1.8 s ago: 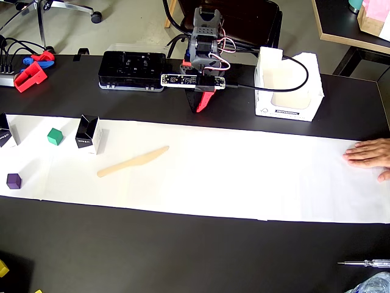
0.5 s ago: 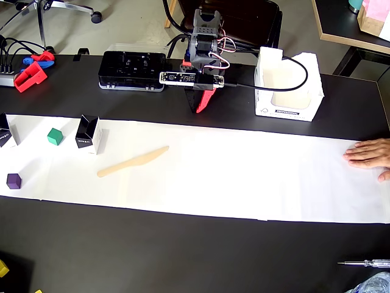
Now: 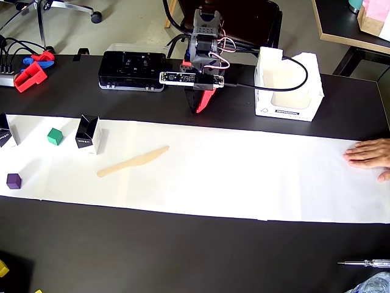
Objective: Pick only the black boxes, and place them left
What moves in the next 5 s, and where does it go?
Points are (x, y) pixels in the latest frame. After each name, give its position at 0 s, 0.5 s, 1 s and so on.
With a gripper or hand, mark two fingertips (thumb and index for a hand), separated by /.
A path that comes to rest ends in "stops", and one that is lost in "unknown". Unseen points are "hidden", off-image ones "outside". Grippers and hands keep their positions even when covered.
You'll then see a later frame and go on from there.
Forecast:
black and white box: (89, 134) (93, 134) (96, 134) (102, 134) (109, 133) (118, 134) (127, 134) (136, 135) (144, 135) (153, 136) (162, 137)
black and white box: (5, 131) (9, 130) (11, 130) (15, 130) (22, 130) (29, 129) (37, 130) (44, 130) (52, 131) (59, 131) (67, 132)
green cube: (55, 137) (60, 136) (62, 136) (67, 136) (74, 136) (83, 136) (91, 136) (99, 136) (107, 137) (115, 137) (124, 138)
purple cube: (14, 181) (18, 181) (21, 181) (26, 181) (33, 181) (41, 181) (49, 182) (57, 182) (65, 183) (73, 184) (83, 185)
blue square plate: hidden hidden hidden hidden hidden (0, 172) (3, 174) (9, 175) (16, 175) (23, 176) (30, 177)
wooden knife: (134, 162) (139, 161) (141, 161) (147, 161) (155, 161) (164, 161) (173, 162) (182, 162) (190, 163) (199, 163) (208, 164)
hand on the right: (378, 180)/(348, 162) (382, 179)/(353, 161) (384, 179)/(355, 161) (387, 178)/(360, 161) (389, 178)/(366, 161) (389, 179)/(373, 163) (389, 180)/(377, 164) (389, 176)/(376, 162) (389, 171)/(375, 159) (389, 167)/(373, 156) (389, 166)/(380, 153)
hand on the left: outside outside outside outside outside outside (389, 162)/(372, 173) (389, 163)/(375, 174) (389, 164)/(378, 175) stops
gripper: (196, 113)/(196, 113) (196, 113)/(196, 113) (196, 113)/(196, 113) (196, 109)/(196, 109) (195, 101)/(221, 103) (175, 73)/(210, 80) (144, 64)/(182, 79) (127, 69)/(164, 84) (127, 93)/(165, 103) (140, 116)/(182, 125) (153, 133)/(195, 141)

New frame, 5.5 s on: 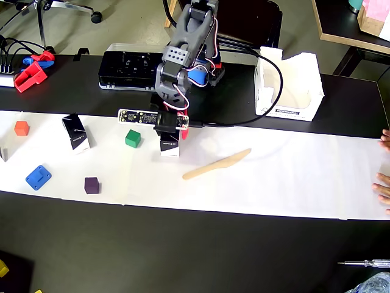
black and white box: (171, 137) (191, 123) (218, 106) (260, 81) (288, 66) (301, 72) (302, 80) stops
black and white box: (76, 133) (84, 134) (93, 134) (102, 135) (113, 135) (125, 136) (136, 137) (146, 137) (155, 138) (163, 139) (171, 140)
black and white box: (1, 153) (2, 153) (4, 153) (11, 153) (19, 154) (30, 155) (40, 156) (48, 157) (56, 158) (64, 159) (72, 160)
green cube: (133, 139) (142, 139) (151, 139) (160, 140) (170, 141) (183, 142) (194, 143) (205, 143) (213, 144) (221, 145) (229, 146)
purple cube: (92, 186) (101, 186) (110, 187) (119, 187) (131, 188) (144, 189) (156, 190) (167, 191) (176, 192) (185, 193) (194, 194)
orange cube: (22, 128) (29, 129) (36, 129) (44, 129) (53, 130) (64, 131) (74, 131) (83, 132) (90, 132) (98, 133) (106, 134)
blue square plate: (38, 178) (46, 178) (54, 179) (63, 180) (73, 181) (85, 182) (96, 182) (106, 184) (115, 184) (123, 185) (132, 186)
wooden knife: (218, 164) (226, 165) (235, 165) (245, 166) (255, 167) (267, 167) (278, 168) (288, 169) (296, 169) (303, 170) (311, 171)
hand on the right: (389, 165)/(386, 150) (389, 165)/(377, 149) (389, 166)/(372, 149) (389, 163)/(378, 148) (389, 161)/(377, 144) (389, 163)/(374, 145) (389, 165)/(381, 150) (389, 162)/(378, 146) (389, 162)/(373, 145) (389, 167)/(377, 151) (389, 164)/(384, 148)
hand on the left: (389, 165)/(377, 175) (389, 167)/(382, 177) (389, 167)/(385, 178) (389, 161)/(379, 170) (389, 161)/(380, 171) (389, 167)/(386, 178) (389, 163)/(381, 173) (389, 158)/(379, 169) outside (386, 159)/(383, 170) (389, 154)/(381, 163)
gripper: (163, 140)/(186, 144) (186, 131)/(200, 133) (212, 109)/(227, 111) (263, 84)/(278, 83) (284, 65)/(297, 63) (293, 70)/(308, 70) (291, 69)/(319, 65) (263, 79)/(297, 68) (209, 89)/(246, 85) (179, 107)/(221, 107) (163, 127)/(204, 127)

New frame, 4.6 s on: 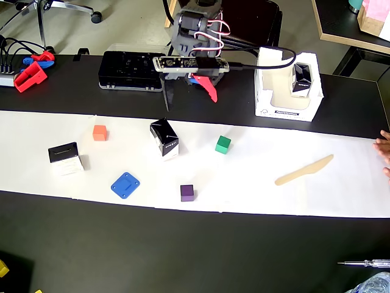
black and white box: (165, 139) (173, 140) (183, 140) (188, 143) (195, 137) (211, 114) (240, 86) (269, 70) (289, 67) (294, 87) (294, 93)
black and white box: (66, 159) (73, 160) (83, 161) (90, 162) (98, 163) (106, 163) (115, 164) (124, 165) (133, 165) (144, 166) (152, 166)
green cube: (223, 145) (231, 146) (241, 147) (248, 148) (256, 148) (264, 149) (272, 150) (280, 150) (288, 151) (298, 152) (305, 152)
purple cube: (187, 193) (196, 194) (207, 195) (214, 196) (223, 196) (232, 197) (241, 198) (249, 199) (259, 199) (270, 200) (277, 200)
orange cube: (100, 133) (107, 134) (116, 135) (123, 135) (131, 136) (139, 137) (147, 137) (156, 138) (165, 138) (175, 140) (183, 140)
blue square plate: (125, 186) (133, 186) (144, 187) (151, 188) (159, 189) (168, 190) (177, 191) (186, 191) (196, 192) (207, 193) (215, 193)
wooden knife: (305, 170) (313, 171) (322, 172) (328, 173) (335, 173) (342, 174) (349, 174) (356, 175) (364, 175) (373, 176) (378, 197)
hand on the right: (389, 168)/(378, 152) (389, 164)/(386, 147) (389, 161)/(372, 143) (389, 164)/(378, 147) (389, 161)/(383, 145) (389, 160)/(379, 142) (389, 162)/(376, 145) (389, 164)/(381, 148) (389, 164)/(382, 148) (389, 162)/(377, 144) (389, 163)/(380, 147)
hand on the left: (386, 159)/(383, 170) (389, 153)/(381, 161) (389, 164)/(386, 175) (389, 155)/(382, 164) (389, 152)/(382, 161) outside outside outside (389, 154)/(383, 161) (389, 163)/(387, 170) (383, 175)/(375, 179)
operator's hand: outside outside outside outside outside outside outside outside outside (11, 49)/(32, 37) (5, 42)/(25, 27)
gripper: (175, 112)/(217, 112) (161, 130)/(201, 129) (163, 146)/(201, 143) (182, 160)/(198, 156) (190, 157)/(201, 155) (204, 125)/(217, 124) (239, 95)/(253, 94) (279, 66)/(292, 63) (283, 76)/(295, 77) (288, 89)/(303, 90) (292, 84)/(323, 81)

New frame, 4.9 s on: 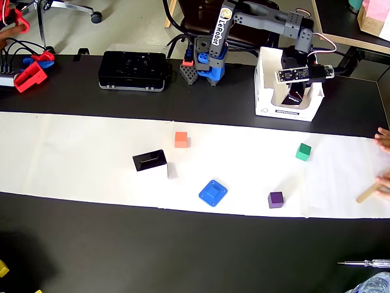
black and white box: (151, 166) (160, 167) (166, 167) (175, 168) (186, 168) (195, 169) (204, 171) (207, 164) (209, 155) (209, 141) (205, 108)
green cube: (303, 152) (311, 153) (316, 153) (324, 153) (332, 154) (339, 154) (345, 154) (353, 155) (360, 156) (367, 156) (373, 157)
purple cube: (275, 200) (284, 200) (290, 201) (299, 201) (308, 201) (316, 201) (323, 201) (332, 202) (340, 202) (348, 202) (355, 203)
orange cube: (181, 140) (189, 140) (195, 140) (204, 141) (213, 141) (221, 142) (229, 143) (238, 143) (247, 144) (256, 144) (264, 145)
blue square plate: (213, 193) (221, 193) (228, 194) (237, 194) (247, 195) (255, 195) (263, 195) (272, 196) (282, 196) (291, 197) (299, 197)
wooden knife: (378, 185) (378, 245) stops
smartphone: hidden hidden (18, 198) (15, 203) (16, 229) (18, 257) (13, 262) hidden hidden hidden hidden
hand on the right: (389, 163)/(380, 147) (389, 162)/(381, 147) (389, 155)/(386, 139) (389, 154)/(384, 139) (389, 160)/(383, 146) (389, 162)/(387, 152) (389, 152)/(383, 138) (389, 145)/(384, 130) (389, 140)/(386, 124) (389, 137)/(388, 122) (389, 145)/(386, 131)
hand on the left: (383, 175)/(375, 179) outside (389, 159)/(383, 167) outside outside (389, 156)/(387, 164) outside outside outside outside outside
onlooker's hand: outside outside (48, 223)/(43, 213) (46, 226)/(41, 217) (46, 256)/(42, 247) (48, 282)/(44, 275) (40, 288)/(38, 280) outside outside outside outside
gripper: (290, 85)/(320, 84) (293, 76)/(328, 68) (254, 84)/(288, 90) (231, 102)/(257, 120) (217, 117)/(241, 139) (205, 129)/(225, 155) (195, 139)/(211, 168) (199, 156)/(215, 185) (214, 158)/(222, 168) (208, 140)/(221, 146) (198, 113)/(213, 116)

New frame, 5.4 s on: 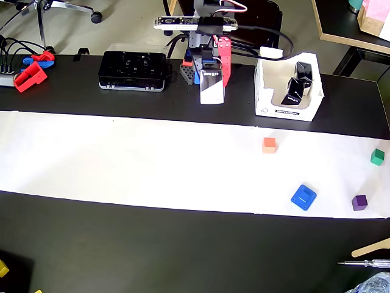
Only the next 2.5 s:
black and white box: (212, 85) (264, 64) (276, 61) (276, 67) (275, 74) (275, 81)
green cube: (378, 157) (386, 158) (389, 159) (389, 186) (389, 219) (389, 252)
purple cube: (360, 203) (369, 204) (377, 203) hidden hidden hidden
orange cube: (269, 145) (280, 146) (289, 147) (295, 147) (300, 147) (304, 146)
blue square plate: (304, 198) (315, 199) (324, 199) (329, 199) (334, 198) (338, 198)
hand on the right: outside (389, 139)/(368, 122) (389, 155)/(362, 141) (389, 159)/(365, 146) (389, 160)/(369, 145) (389, 161)/(374, 145)
gripper: (206, 91)/(222, 92) (257, 71)/(271, 67) (272, 64)/(284, 61) (274, 70)/(289, 66) (269, 77)/(297, 63) (221, 72)/(222, 71)

